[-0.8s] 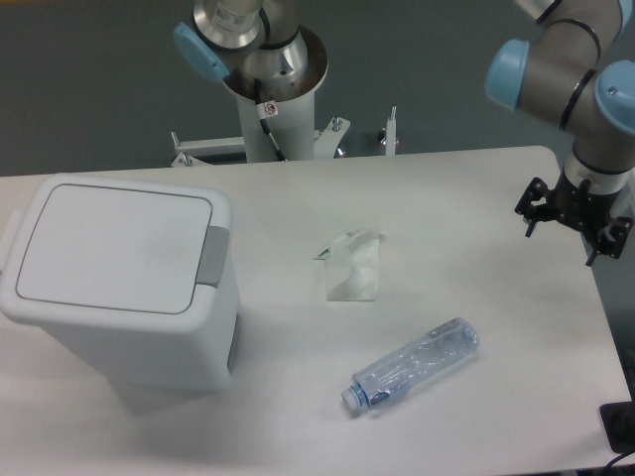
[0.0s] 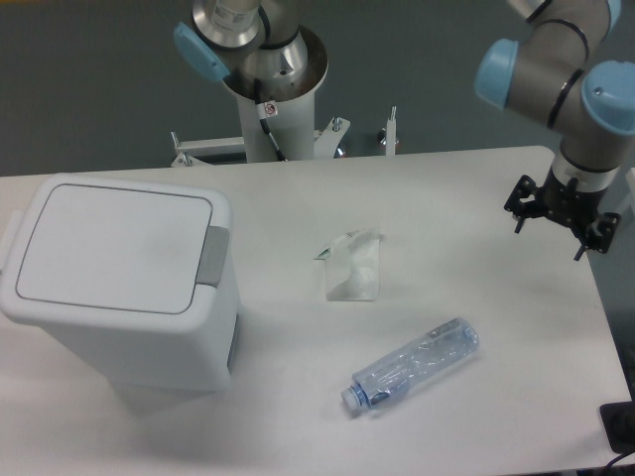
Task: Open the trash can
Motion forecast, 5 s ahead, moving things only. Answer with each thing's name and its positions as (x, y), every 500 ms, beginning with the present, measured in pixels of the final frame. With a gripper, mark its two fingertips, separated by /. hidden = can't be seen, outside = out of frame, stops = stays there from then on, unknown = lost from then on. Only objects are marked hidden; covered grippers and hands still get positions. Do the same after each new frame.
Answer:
white trash can lid: (114, 248) (114, 248) (114, 248) (114, 248) (114, 248) (114, 248) (114, 248) (114, 248) (114, 248) (114, 248) (60, 206)
gripper: (574, 256)/(519, 231) (552, 250)/(490, 236) (469, 263)/(409, 244) (395, 285)/(329, 262) (347, 278)/(278, 248) (304, 297)/(233, 267) (294, 281)/(225, 253) (291, 286)/(223, 258) (284, 292)/(218, 264) stops

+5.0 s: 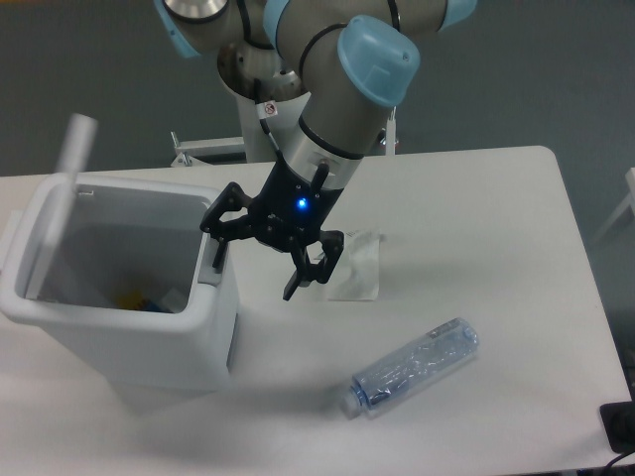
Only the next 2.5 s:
white trash can lid: (60, 206) (28, 200) stops
gripper: (284, 294)/(218, 265) (287, 293)/(219, 264) (365, 287)/(293, 261) (458, 271)/(388, 251) (540, 254)/(475, 238) (601, 215)/(544, 192)

